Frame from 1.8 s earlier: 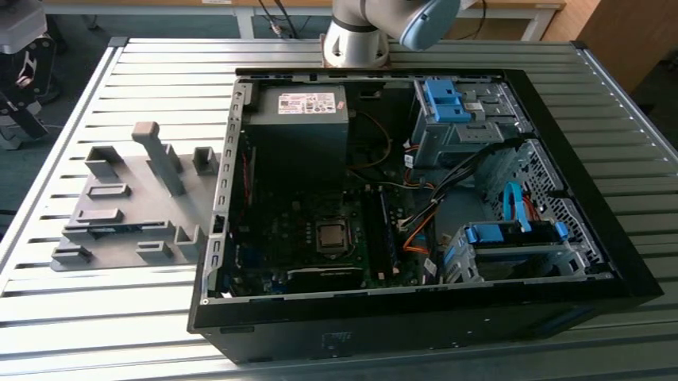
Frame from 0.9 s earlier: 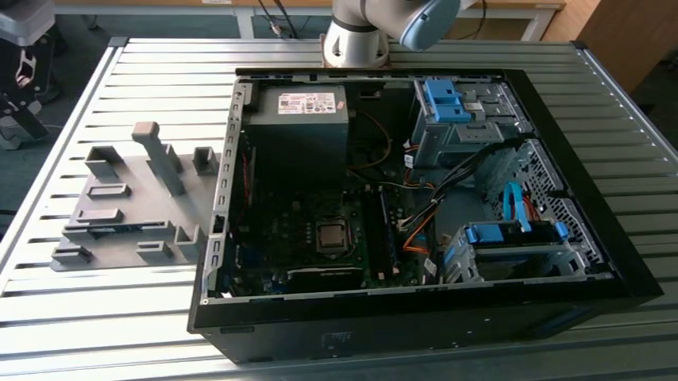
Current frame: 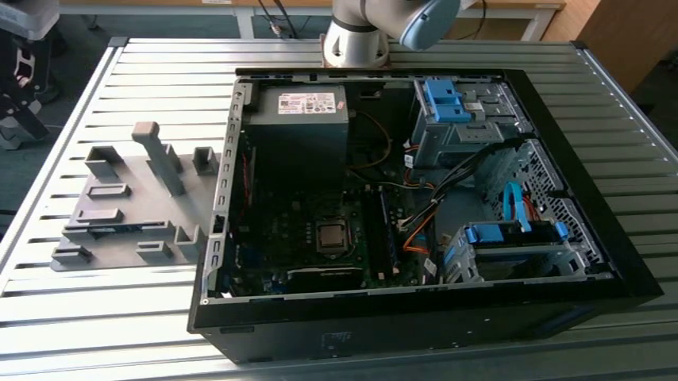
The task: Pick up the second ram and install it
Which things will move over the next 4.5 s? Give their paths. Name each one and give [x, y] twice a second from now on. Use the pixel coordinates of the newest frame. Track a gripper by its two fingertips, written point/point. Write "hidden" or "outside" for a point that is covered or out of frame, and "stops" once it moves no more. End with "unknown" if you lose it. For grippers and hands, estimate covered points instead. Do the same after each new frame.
gripper: [43, 135]/[42, 135] [43, 135]/[42, 136] [43, 136]/[42, 136] [43, 136]/[42, 137] [43, 137]/[42, 137] [45, 134]/[40, 140] [48, 135]/[40, 144] [50, 139]/[43, 148] [54, 144]/[47, 153] [57, 148]/[50, 158]

